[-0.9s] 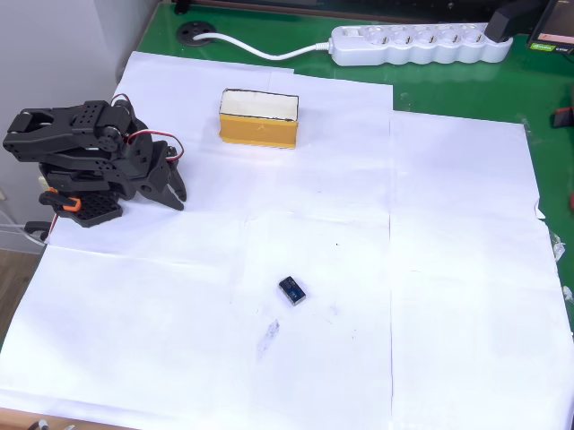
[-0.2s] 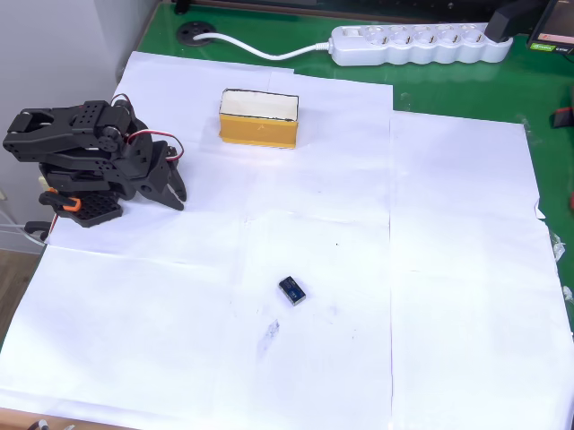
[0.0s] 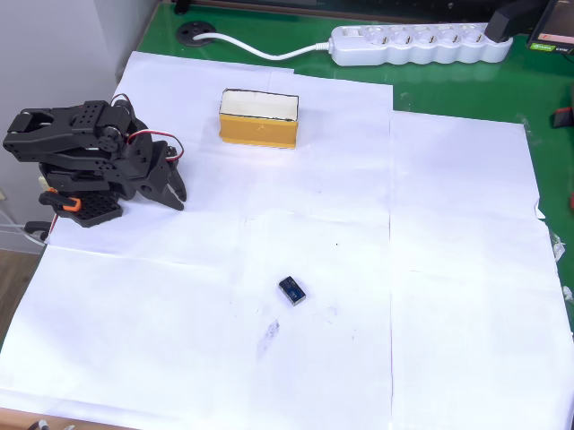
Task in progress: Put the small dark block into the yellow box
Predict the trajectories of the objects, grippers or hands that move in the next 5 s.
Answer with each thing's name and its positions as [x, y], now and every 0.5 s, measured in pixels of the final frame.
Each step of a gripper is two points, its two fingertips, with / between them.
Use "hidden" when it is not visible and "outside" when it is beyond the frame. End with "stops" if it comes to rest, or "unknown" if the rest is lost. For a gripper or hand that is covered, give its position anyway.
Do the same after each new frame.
black gripper: [183, 210]/[185, 200] [183, 211]/[186, 200] [179, 200]/[183, 189] [212, 206]/[230, 187] [247, 225]/[281, 192] [266, 259]/[305, 221] [275, 283]/[315, 246] [280, 291]/[319, 255] [284, 299]/[323, 263] [287, 301]/[314, 277] [285, 297]/[300, 284]

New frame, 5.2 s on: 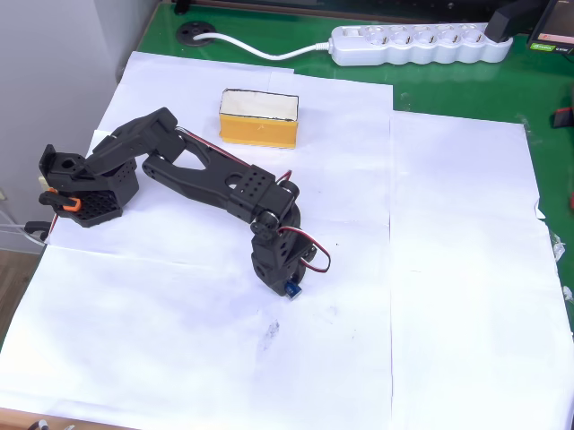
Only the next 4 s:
small dark block: [289, 286] [302, 221] [293, 145] [268, 85] [262, 89] hidden hidden hidden hidden
black gripper: [283, 296]/[295, 284] [296, 231]/[307, 218] [290, 156]/[297, 142] [268, 97]/[269, 83] [265, 95]/[263, 76] [271, 93]/[265, 67] [254, 100]/[250, 70] [208, 169]/[208, 155] [189, 197]/[190, 187]

